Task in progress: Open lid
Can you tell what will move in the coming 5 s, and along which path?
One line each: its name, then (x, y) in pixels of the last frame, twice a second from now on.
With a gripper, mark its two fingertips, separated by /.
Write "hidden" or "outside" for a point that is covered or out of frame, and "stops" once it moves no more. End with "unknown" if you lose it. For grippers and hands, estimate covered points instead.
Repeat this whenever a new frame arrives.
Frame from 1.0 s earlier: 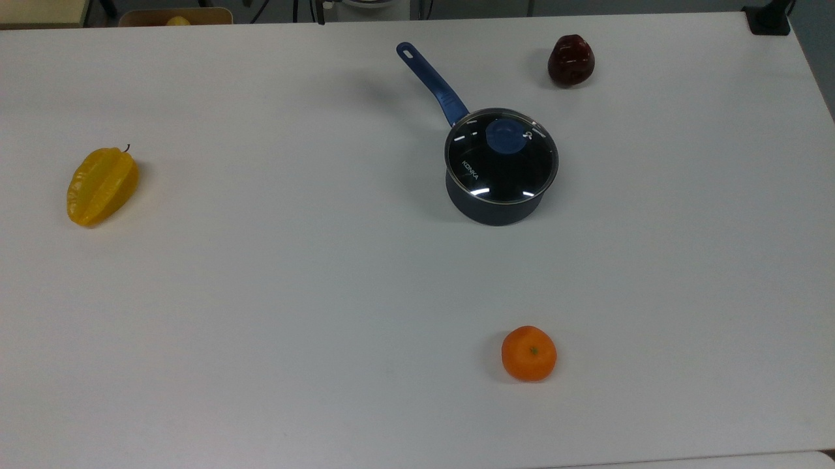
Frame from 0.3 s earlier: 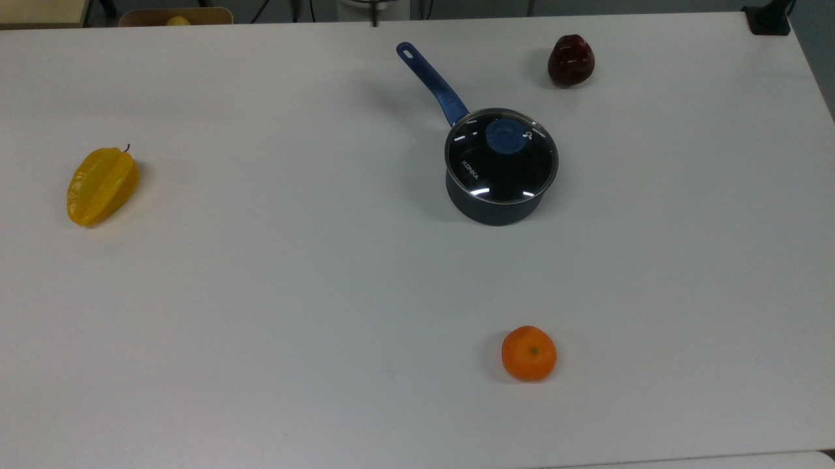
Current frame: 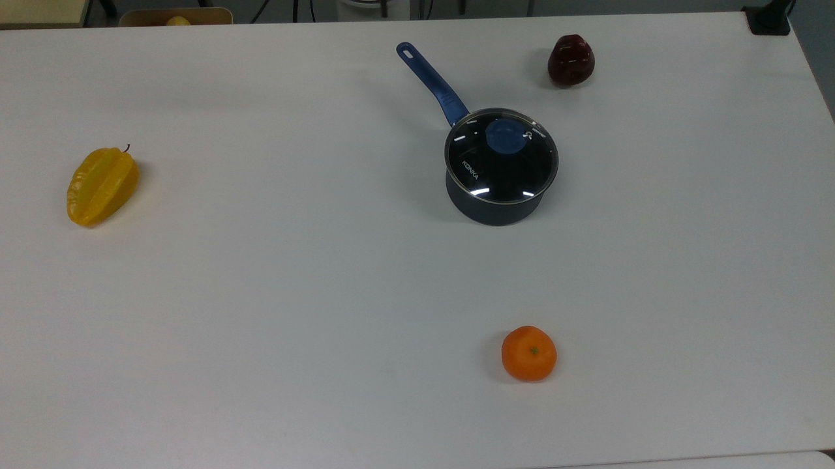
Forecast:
glass lid with blue knob: (501, 155) (501, 155) (501, 155) (501, 155) (501, 155) (501, 155) (503, 154) (504, 153) (507, 133) (449, 133) (332, 146)
gripper: (389, 12)/(459, 10) (450, 41)/(513, 31) (464, 97)/(522, 85) (469, 131)/(526, 118) (479, 149)/(529, 138) (488, 148)/(537, 137) (491, 146)/(531, 137) (492, 145)/(528, 137) (494, 121)/(533, 115) (433, 116)/(476, 115) (308, 129)/(349, 134)

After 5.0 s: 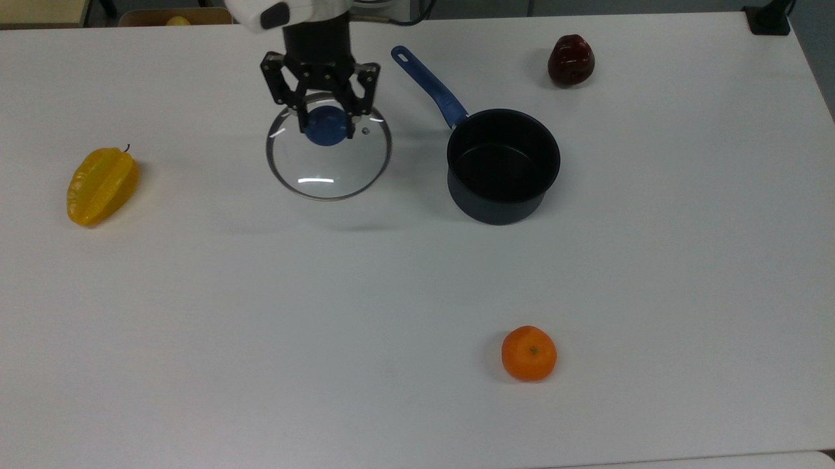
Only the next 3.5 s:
glass lid with blue knob: (329, 146) (316, 171) (320, 185) stops
gripper: (306, 129)/(347, 134) (296, 156)/(332, 162) (302, 172)/(337, 176) (303, 173)/(337, 178) (299, 172)/(342, 178) (284, 153)/(340, 161) (289, 60)/(355, 66) outside

